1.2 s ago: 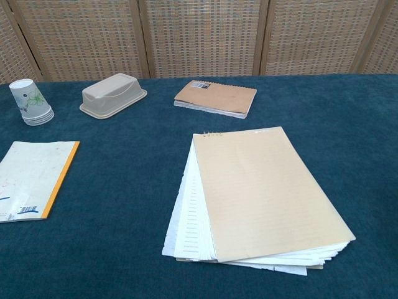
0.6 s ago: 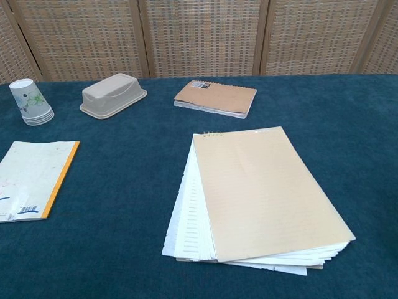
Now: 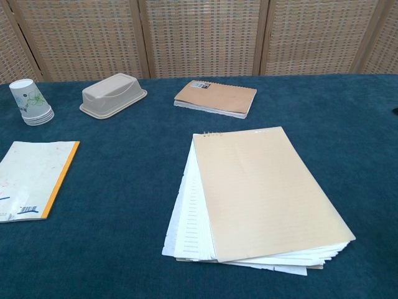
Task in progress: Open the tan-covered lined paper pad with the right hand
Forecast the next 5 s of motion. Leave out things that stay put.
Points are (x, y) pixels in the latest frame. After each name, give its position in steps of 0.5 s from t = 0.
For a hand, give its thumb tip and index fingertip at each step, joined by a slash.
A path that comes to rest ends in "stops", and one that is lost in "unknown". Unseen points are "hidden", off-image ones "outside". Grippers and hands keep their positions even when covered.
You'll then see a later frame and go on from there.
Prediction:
tan-covered lined paper pad: (252, 202) (252, 202) (252, 202) (252, 202) (252, 202) (252, 200) (247, 190) (238, 178) (228, 165) stops
five-fingered robot hand: (397, 211)/(392, 111) (355, 259)/(322, 160) (330, 271)/(299, 178) (315, 272)/(287, 184) (303, 271)/(278, 188) (296, 266)/(274, 187) (288, 243)/(268, 180) (280, 221)/(261, 170) (266, 191)/(250, 144) (255, 170)/(242, 124) (249, 155)/(237, 115)

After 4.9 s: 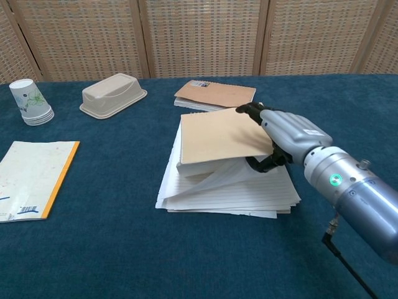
tan-covered lined paper pad: (225, 164) (227, 166) (231, 191) (278, 213) (304, 229) (308, 234) (302, 220) (278, 184) (271, 176) (273, 183) (273, 198)
five-fingered robot hand: (248, 157)/(236, 110) (254, 148)/(244, 133) (259, 161)/(246, 148) (316, 163)/(299, 143) (355, 190)/(335, 167) (363, 199)/(341, 178) (344, 161)/(324, 145) (284, 90)/(271, 74) (257, 70)/(249, 55) (259, 78)/(248, 48) (265, 104)/(248, 49)

